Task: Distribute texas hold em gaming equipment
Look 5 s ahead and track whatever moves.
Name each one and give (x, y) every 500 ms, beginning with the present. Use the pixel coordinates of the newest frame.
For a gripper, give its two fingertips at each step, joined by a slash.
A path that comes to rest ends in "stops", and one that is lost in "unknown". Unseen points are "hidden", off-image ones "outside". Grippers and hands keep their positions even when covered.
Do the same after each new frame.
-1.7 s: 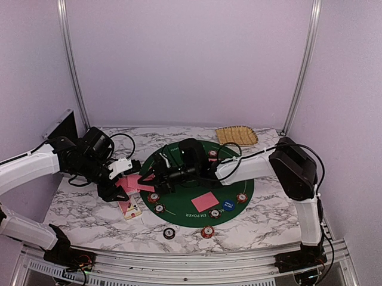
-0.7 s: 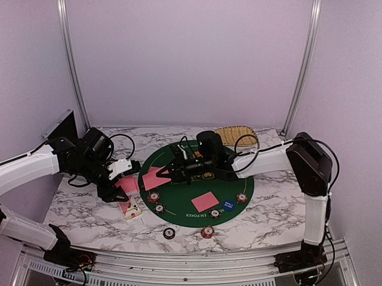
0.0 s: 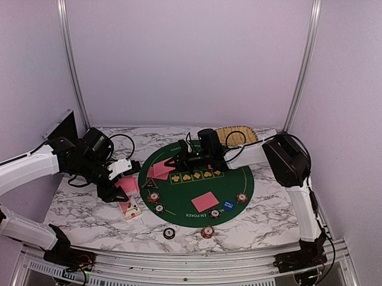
robot's right gripper: (166, 164)/(166, 165) (162, 163)/(163, 163) (161, 161)/(167, 166) (163, 159)/(174, 165) (163, 164)/(178, 165) (162, 166)/(177, 166) (157, 167)/(170, 169) (166, 172)/(180, 175) (161, 174)/(177, 178) (162, 176)/(174, 184) (149, 178)/(158, 188)

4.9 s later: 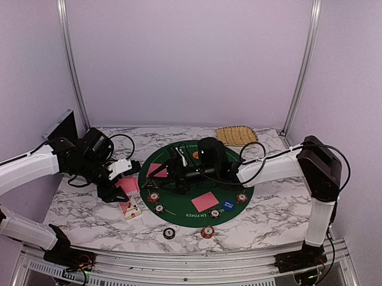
red-backed playing card: (127, 185) (127, 185) (127, 185) (127, 185) (129, 184) (133, 184) (136, 184) (139, 182) (158, 177) (194, 165) (221, 158)
robot's right gripper: (150, 177)/(159, 187) (136, 182)/(145, 192) (125, 185)/(133, 195) (119, 187)/(127, 197) (125, 185)/(132, 194) (132, 183)/(137, 189) (138, 182)/(140, 185) (142, 176)/(143, 177) (161, 174)/(161, 174) (215, 154)/(215, 154) (224, 158)/(224, 158)

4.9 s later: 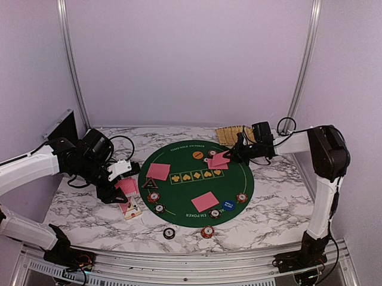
robot's right gripper: (224, 156)/(224, 156) (225, 158)/(228, 161) (226, 157)/(237, 162) (226, 144)/(244, 151) (207, 148)/(226, 153) (191, 147)/(209, 154) (153, 176)/(167, 183) (133, 184)/(144, 193) (125, 187)/(135, 197) (116, 187)/(125, 197) (116, 188)/(124, 197)

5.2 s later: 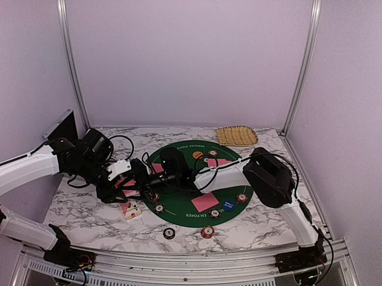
red-backed playing card: (125, 185) (131, 185) (139, 185) (152, 191) (183, 188) (200, 199) (201, 201) (201, 201) (201, 202) (206, 206) (208, 207)
robot's right gripper: (120, 187)/(127, 195) (129, 185)/(133, 192) (135, 185)/(136, 186) (145, 191)/(145, 192) (179, 186)/(179, 186) (199, 199)/(200, 200) (206, 194)/(214, 195) (191, 182)/(201, 181) (186, 192)/(195, 191) (193, 199)/(202, 198) (183, 192)/(199, 192)

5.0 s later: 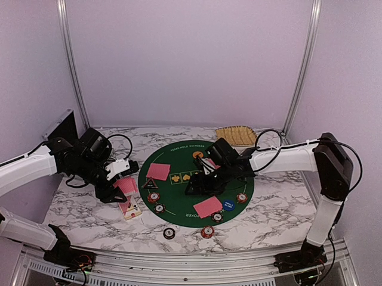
red-backed playing card: (124, 185) (124, 185) (124, 185) (124, 185) (124, 185) (124, 185) (127, 186) (128, 186) (132, 185) (137, 185) (146, 185)
robot's right gripper: (185, 194)/(200, 194) (149, 177)/(161, 186) (135, 180)/(144, 191) (125, 182)/(135, 194) (118, 186)/(128, 198) (114, 188)/(123, 199) (122, 186)/(129, 196) (126, 186)/(131, 194) (131, 185)/(135, 191) (137, 183)/(139, 187) (147, 182)/(147, 183)

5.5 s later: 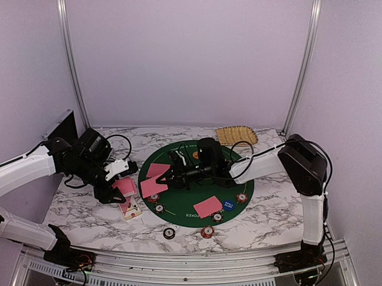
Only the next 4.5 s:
red-backed playing card: (154, 186) (168, 183) (181, 184) stops
robot's right gripper: (157, 181)/(158, 182) (178, 171)/(178, 171) (184, 177)/(184, 177) (186, 177)/(190, 177) (182, 174)/(190, 174) (188, 182)/(198, 185) (182, 185)/(191, 190) (182, 184)/(192, 188) (180, 177)/(190, 181) (171, 166)/(181, 171)

